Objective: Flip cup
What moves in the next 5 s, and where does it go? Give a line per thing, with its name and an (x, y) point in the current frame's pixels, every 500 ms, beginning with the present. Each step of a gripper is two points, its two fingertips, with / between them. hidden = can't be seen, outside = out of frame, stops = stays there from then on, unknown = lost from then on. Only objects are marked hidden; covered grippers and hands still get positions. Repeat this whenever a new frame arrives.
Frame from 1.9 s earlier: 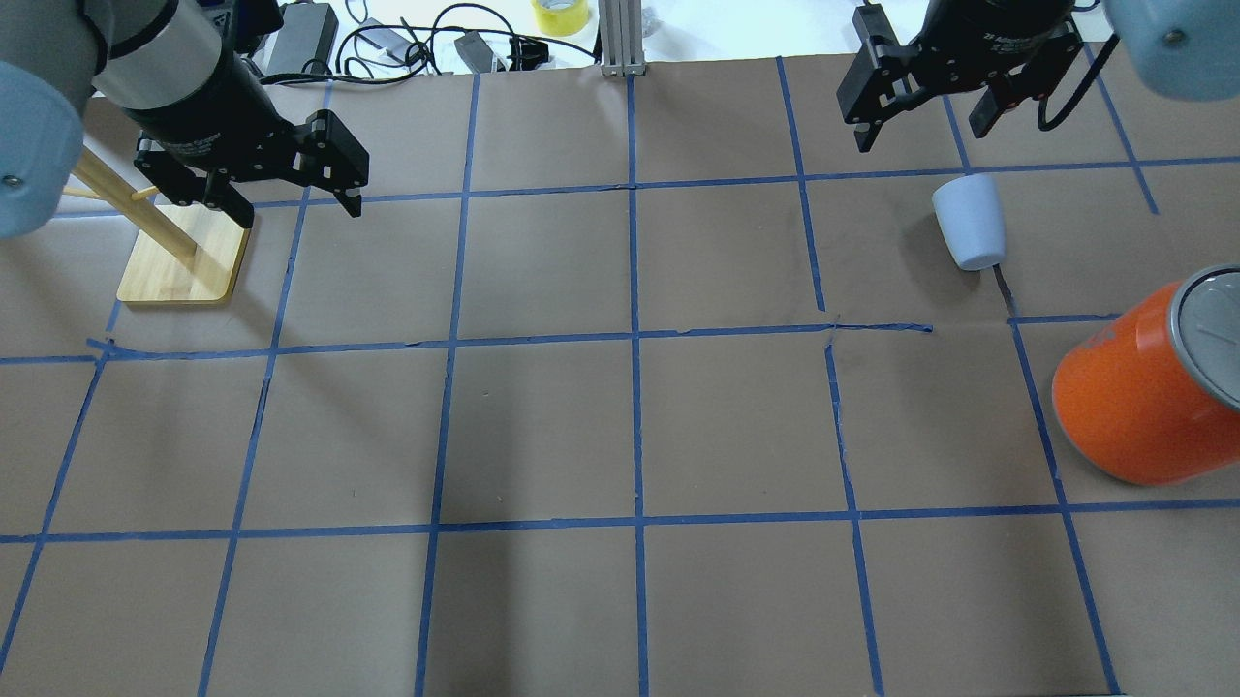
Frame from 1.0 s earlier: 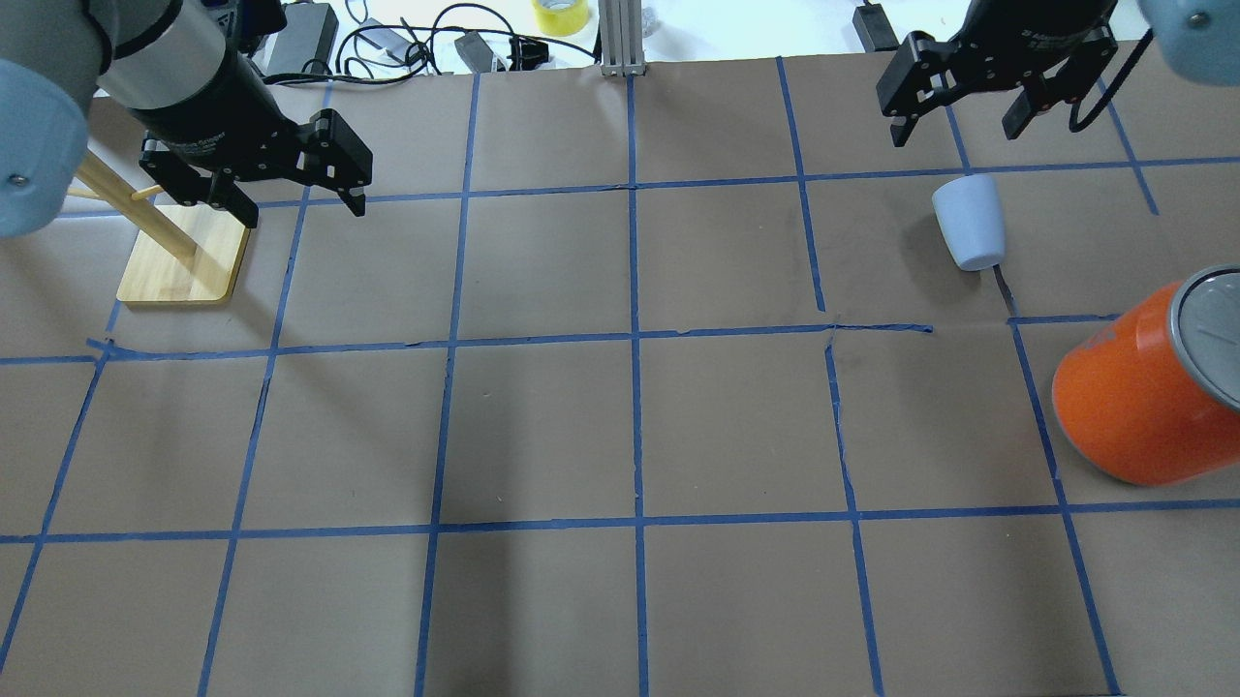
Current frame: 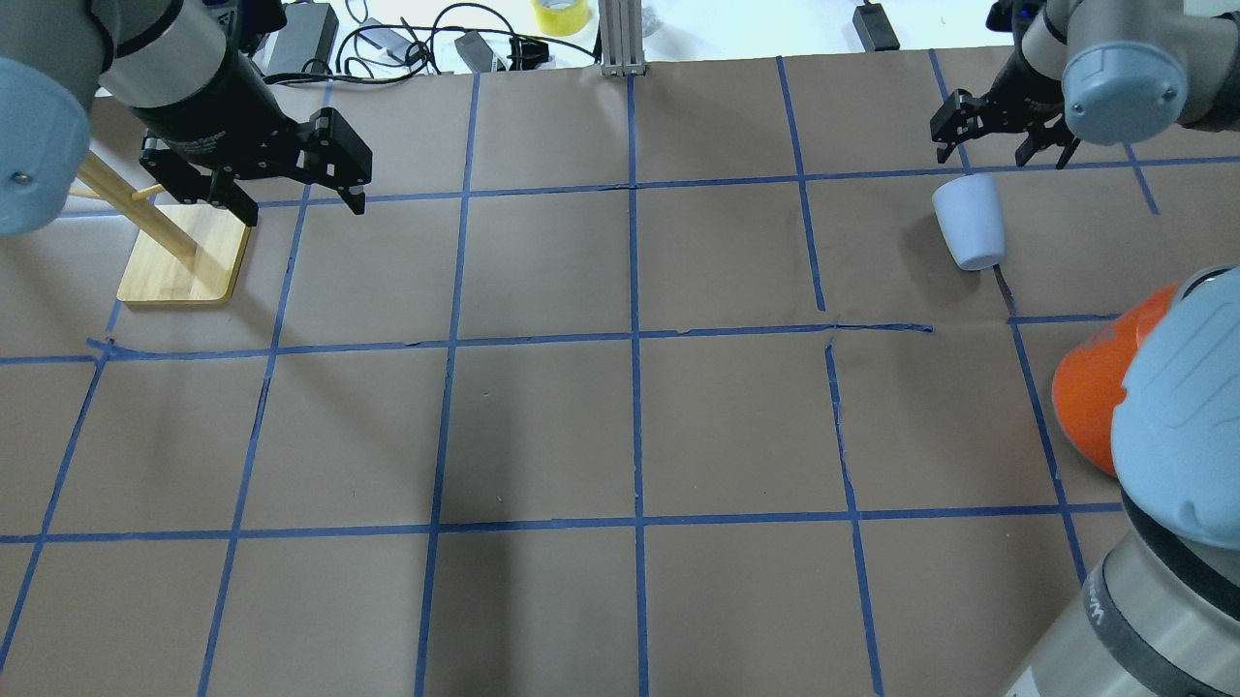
pale blue cup: (971, 221) (971, 222) (971, 225) (971, 228) (972, 230) (975, 230) (975, 230) (926, 221) (872, 210) (797, 216) (692, 247)
robot's left gripper: (260, 219)/(358, 207) (263, 220)/(360, 208) (271, 226)/(366, 215) (271, 224)/(365, 213) (270, 207)/(365, 196) (265, 202)/(361, 191) (257, 189)/(355, 177) (256, 185)/(354, 173) (266, 179)/(363, 163) (272, 186)/(367, 170) (275, 220)/(370, 205)
robot's right gripper: (944, 157)/(1015, 160) (934, 190)/(1001, 191) (930, 204)/(994, 203) (927, 209)/(990, 206) (927, 216)/(989, 208) (933, 222)/(992, 209) (937, 222)/(978, 213) (948, 211)/(967, 206) (889, 186)/(909, 182) (758, 202)/(778, 199) (652, 238)/(671, 230)

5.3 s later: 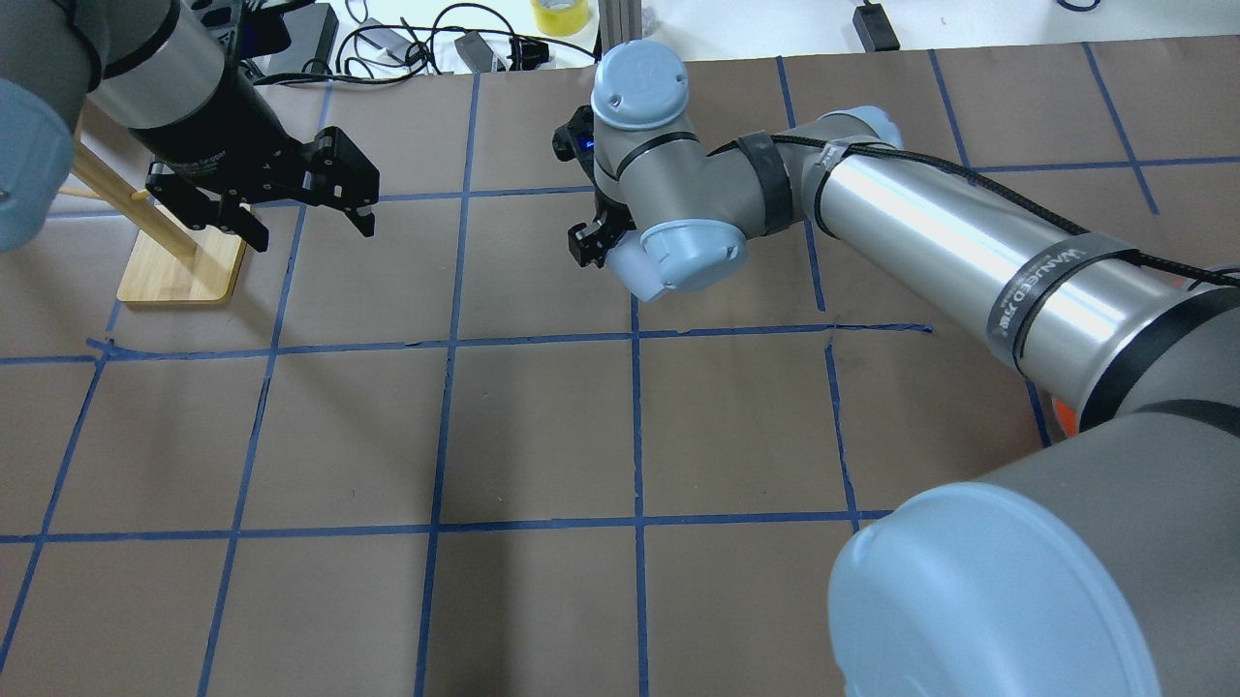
pale blue cup: (637, 263) (610, 286) (597, 299) (588, 308) stops
robot's left gripper: (272, 243)/(368, 227) (277, 262)/(372, 248) (280, 264)/(374, 250) (278, 266)/(372, 251) (279, 272)/(372, 256) (284, 269)/(375, 254) (302, 262)/(389, 246) (369, 274)/(445, 251) (443, 276)/(510, 253) (501, 282)/(562, 259) (517, 294)/(575, 272)
robot's right gripper: (617, 253)/(635, 243) (584, 287)/(596, 270) (582, 308)/(586, 288) (577, 319)/(579, 299) (576, 335)/(581, 294) (575, 329)/(580, 285) (603, 291)/(616, 246) (692, 214)/(730, 157) (805, 158)/(872, 99) (848, 174)/(942, 132) (848, 174)/(955, 152)

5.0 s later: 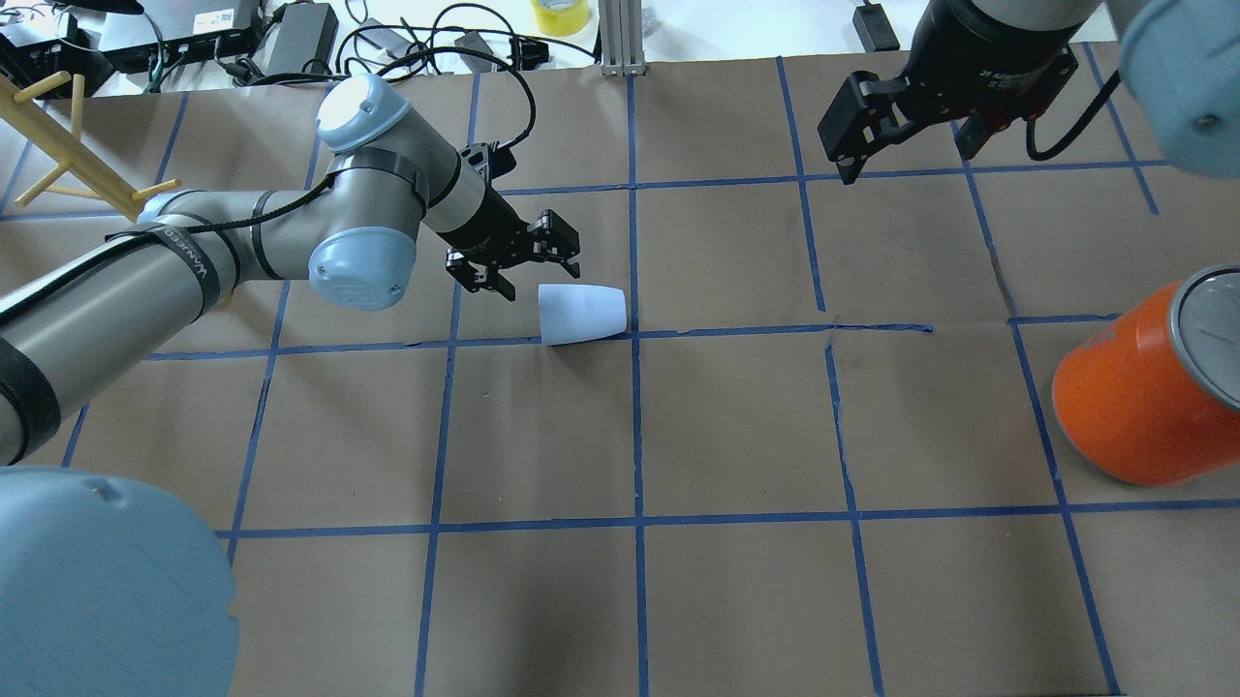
pale blue cup: (581, 314) (581, 314) (582, 314) (584, 312) (569, 297) (506, 255) (435, 212) (375, 203) (356, 225) (354, 238) (355, 241)
robot's left gripper: (516, 293)/(575, 272) (530, 302)/(589, 280) (542, 313)/(600, 290) (554, 312)/(596, 296) (560, 286)/(579, 278) (529, 242)/(532, 241) (462, 193)/(466, 193) (398, 190)/(401, 190) (380, 215)/(383, 216) (374, 231)/(377, 232) (345, 225)/(387, 230)
robot's right gripper: (847, 174)/(954, 152) (856, 176)/(966, 159) (858, 186)/(967, 171) (860, 187)/(969, 173) (859, 189)/(968, 175) (859, 193)/(968, 178) (859, 188)/(968, 173) (881, 189)/(936, 181) (906, 179)/(908, 179) (860, 182)/(961, 168) (869, 184)/(944, 174)

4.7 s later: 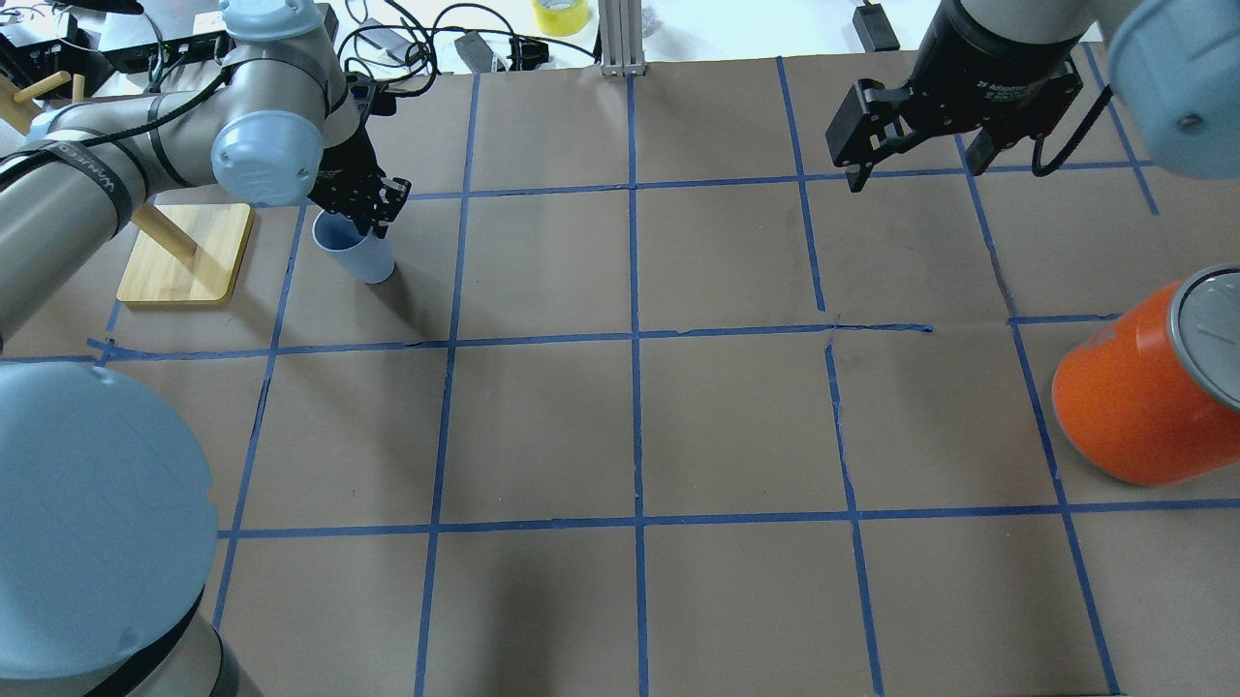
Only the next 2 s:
robot's left gripper: (370, 232)/(379, 233) (324, 212)/(382, 219) (246, 175)/(336, 179) (216, 209)/(317, 209) (244, 226)/(343, 217)
robot's right gripper: (859, 183)/(961, 169) (904, 182)/(906, 182) (872, 186)/(948, 176) (906, 182)/(906, 182) (908, 182)/(908, 182)

